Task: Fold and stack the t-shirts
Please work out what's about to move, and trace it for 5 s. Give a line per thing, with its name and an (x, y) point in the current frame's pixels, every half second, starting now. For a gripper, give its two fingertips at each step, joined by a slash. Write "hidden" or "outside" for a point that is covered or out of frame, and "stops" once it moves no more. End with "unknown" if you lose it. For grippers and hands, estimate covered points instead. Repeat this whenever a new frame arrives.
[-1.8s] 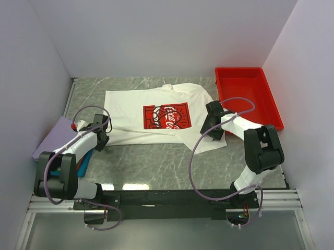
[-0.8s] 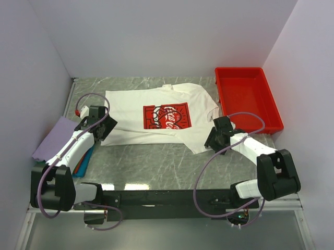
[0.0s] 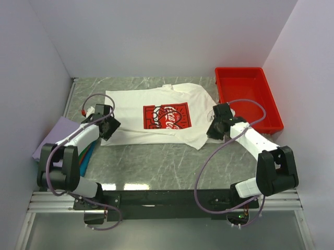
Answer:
robot's left gripper: (111, 135)/(118, 126) (111, 125)/(117, 117) (107, 127)/(111, 120) (108, 128)/(110, 125) (108, 126)/(108, 126) (105, 124)/(105, 124) (104, 124)/(104, 124) (104, 123)/(104, 123) (102, 122)/(107, 116) (115, 126)/(122, 119) (118, 131)/(124, 124)
robot's right gripper: (209, 136)/(209, 136) (205, 120)/(205, 120) (206, 117)/(206, 117) (205, 117)/(205, 117) (206, 117)/(206, 117) (207, 111)/(207, 111) (205, 109)/(205, 109) (203, 102)/(203, 102) (199, 101)/(205, 105) (191, 124)/(197, 126) (193, 122)/(196, 124)

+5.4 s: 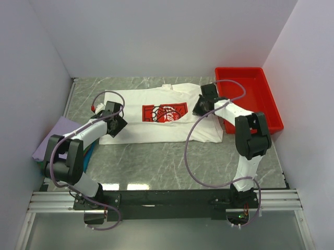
robot's left gripper: (117, 132)/(124, 126) (117, 133)/(124, 126) (118, 132)/(125, 126) (118, 132)/(125, 126) (118, 132)/(125, 126) (118, 132)/(124, 126) (118, 132)/(125, 126) (117, 133)/(123, 126) (109, 142)/(117, 132) (107, 146)/(115, 136) (102, 152)/(109, 141)
robot's right gripper: (193, 114)/(193, 114) (191, 119)/(195, 121) (196, 120)/(200, 122) (195, 121)/(198, 122) (196, 118)/(196, 118) (188, 107)/(188, 107) (179, 103)/(184, 105) (186, 115)/(194, 118) (207, 130)/(214, 134) (218, 132)/(225, 137) (219, 137)/(225, 143)

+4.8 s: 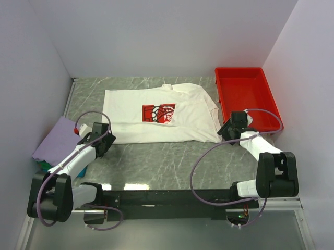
white t-shirt with red print: (161, 115) (161, 115) (161, 115) (162, 116) (162, 116) (162, 116) (163, 118) (162, 126) (162, 129) stops
robot's left gripper: (103, 151)/(111, 140) (102, 151)/(107, 142) (102, 147)/(103, 144) (101, 146)/(101, 146) (98, 147)/(103, 139) (101, 144)/(104, 139) (102, 141)/(102, 141) (98, 149)/(98, 149) (95, 150)/(104, 136) (100, 107)/(109, 96) (99, 105)/(108, 96)
robot's right gripper: (219, 134)/(226, 139) (216, 139)/(222, 144) (216, 140)/(218, 143) (219, 140)/(219, 140) (221, 140)/(221, 140) (220, 140)/(220, 140) (222, 141)/(222, 141) (224, 147)/(224, 147) (216, 134)/(225, 141) (197, 83)/(203, 85) (192, 82)/(196, 83)

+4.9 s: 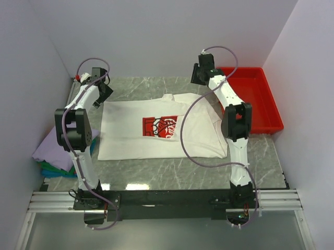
robot's left gripper: (99, 105)/(108, 96) (103, 107)/(110, 100) (104, 104)/(109, 99) (106, 103)/(106, 103) (106, 103)/(106, 103) (107, 103)/(107, 103) (107, 103)/(107, 103) (106, 102)/(106, 102) (102, 100)/(102, 100) (104, 101)/(104, 101) (105, 102)/(105, 102)
robot's right gripper: (192, 81)/(197, 82) (193, 84)/(197, 85) (194, 88)/(197, 90) (194, 89)/(199, 92) (194, 93)/(196, 94) (191, 94)/(196, 96) (193, 97)/(194, 97) (198, 92)/(198, 92) (200, 94)/(200, 94) (192, 90)/(196, 92) (190, 93)/(192, 94)

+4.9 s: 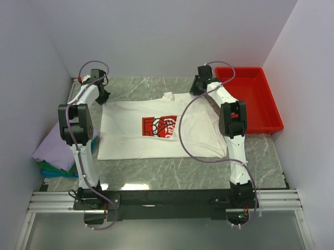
white t-shirt with red print: (162, 128) (162, 128) (162, 128) (162, 128) (162, 128) (162, 128) (163, 127) (163, 130) (163, 133) stops
robot's left gripper: (105, 102)/(105, 102) (105, 101)/(105, 101) (105, 102)/(105, 102) (104, 102)/(104, 102) (105, 102)/(105, 102) (105, 102)/(105, 102) (105, 104)/(105, 104) (103, 107)/(103, 107) (102, 119)/(102, 119) (102, 119)/(102, 119) (102, 126)/(102, 126)
robot's right gripper: (190, 93)/(193, 94) (192, 94)/(192, 94) (195, 91)/(195, 91) (194, 85)/(196, 86) (190, 93)/(193, 95) (192, 95)/(192, 95) (199, 87)/(199, 87) (202, 101)/(202, 101) (206, 113)/(206, 113) (206, 120)/(206, 120) (206, 128)/(206, 128)

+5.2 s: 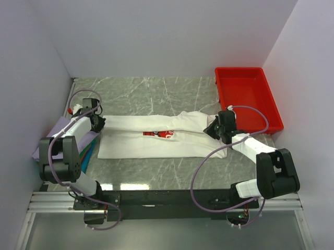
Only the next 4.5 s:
robot's left gripper: (102, 127)/(102, 127) (100, 133)/(106, 123) (132, 108)/(142, 101) (165, 110)/(175, 107) (172, 113)/(182, 111) (175, 114)/(185, 111) (177, 113)/(188, 110) (177, 109)/(188, 106) (179, 118)/(191, 116) (177, 132)/(189, 130)
robot's right gripper: (205, 130)/(205, 130) (201, 130)/(206, 134) (206, 111)/(212, 115) (207, 116)/(213, 121) (209, 119)/(209, 119) (207, 119)/(207, 119) (202, 120)/(202, 120) (199, 134)/(199, 134) (201, 146)/(201, 146) (203, 147)/(203, 147)

